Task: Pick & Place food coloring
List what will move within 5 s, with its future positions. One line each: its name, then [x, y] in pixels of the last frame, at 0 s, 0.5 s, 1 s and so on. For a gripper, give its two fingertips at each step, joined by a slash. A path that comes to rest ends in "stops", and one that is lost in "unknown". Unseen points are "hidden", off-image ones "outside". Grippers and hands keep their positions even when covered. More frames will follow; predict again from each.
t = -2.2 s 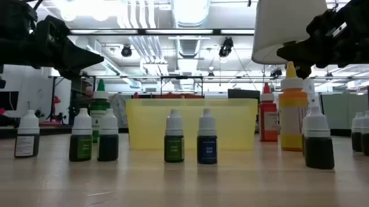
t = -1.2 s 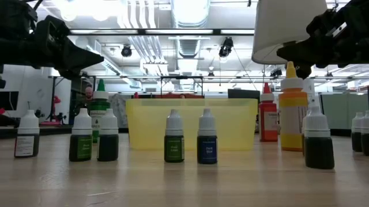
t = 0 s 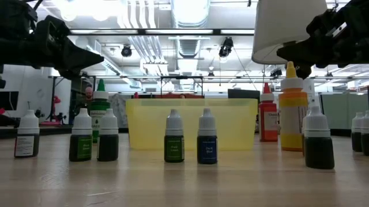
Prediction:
robot's left gripper: [102, 60]/[102, 60] [102, 61]/[102, 61] [102, 60]/[102, 60] [101, 52]/[101, 52] [101, 52]/[101, 52] [99, 69]/[99, 69] [98, 74]/[98, 74] stops
robot's right gripper: [277, 52]/[277, 53] [277, 52]/[277, 52] [276, 48]/[276, 48] [276, 48]/[276, 48] [276, 45]/[276, 45] [277, 30]/[277, 30] outside outside outside outside outside

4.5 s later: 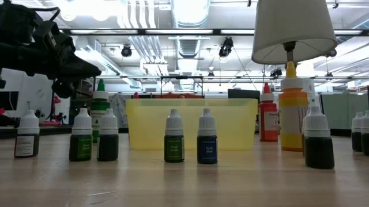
robot's right gripper: outside outside outside [234, 3]/[234, 3] [239, 16]/[239, 16] [247, 26]/[247, 26] [255, 45]/[255, 46] [260, 50]/[255, 57] [269, 69]/[261, 75] [272, 89]/[263, 93] [273, 100]/[264, 103]

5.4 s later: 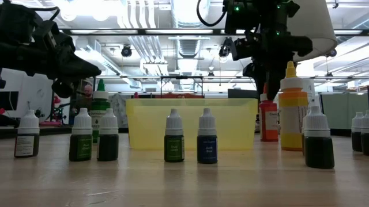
red food coloring bottle: [268, 113] [261, 99] [255, 86] [231, 66] [212, 72] [203, 84] [196, 98] [197, 109] [197, 114] stops
robot's right gripper: [270, 99]/[262, 101] [268, 100]/[264, 101] [256, 71]/[252, 74] [235, 52]/[232, 55] [214, 59]/[213, 62] [205, 68]/[203, 71] [196, 82]/[196, 83] [198, 92]/[197, 93] [197, 102]/[197, 103] [197, 103]/[197, 104] [197, 92]/[197, 94]

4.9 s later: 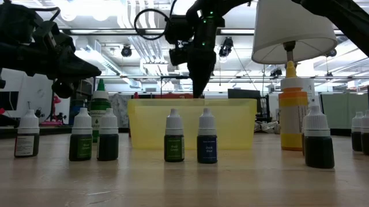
robot's right gripper: [196, 96]/[196, 98] [205, 72]/[204, 76] [208, 69]/[207, 73] [213, 58]/[213, 58] [234, 14]/[234, 14] outside outside outside [301, 28]/[301, 28] [293, 43]/[293, 43] [302, 42]/[283, 49]

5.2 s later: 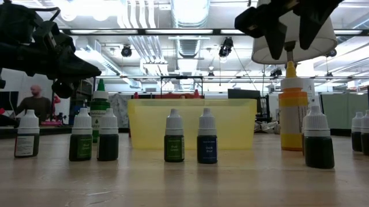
yellow-orange food coloring bottle: [293, 108] [293, 108] [293, 108] [293, 108] [292, 88] [270, 58] [250, 51] [235, 60] [219, 68] [216, 78] [215, 93]
robot's right gripper: [304, 49]/[279, 58] [308, 70]/[278, 77] [305, 78]/[278, 84] [299, 83]/[285, 86] [299, 66]/[286, 70] [276, 26]/[267, 32] [258, 27]/[251, 31] [243, 43]/[239, 47] [219, 56]/[219, 59] [216, 60]/[215, 63] [217, 73]/[216, 75]

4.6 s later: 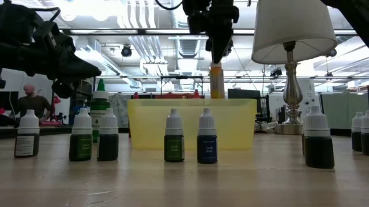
yellow-orange food coloring bottle: [217, 80] [215, 96] [214, 109] [213, 112] [212, 114] stops
robot's right gripper: [217, 62]/[216, 65] [215, 76]/[215, 78] [214, 91]/[214, 93] [212, 94]/[212, 96] [212, 96]/[212, 97] [211, 97]/[211, 98] [213, 88]/[214, 90] [211, 71]/[211, 75] [199, 59]/[200, 64] [195, 50]/[196, 57] [197, 37]/[194, 47]

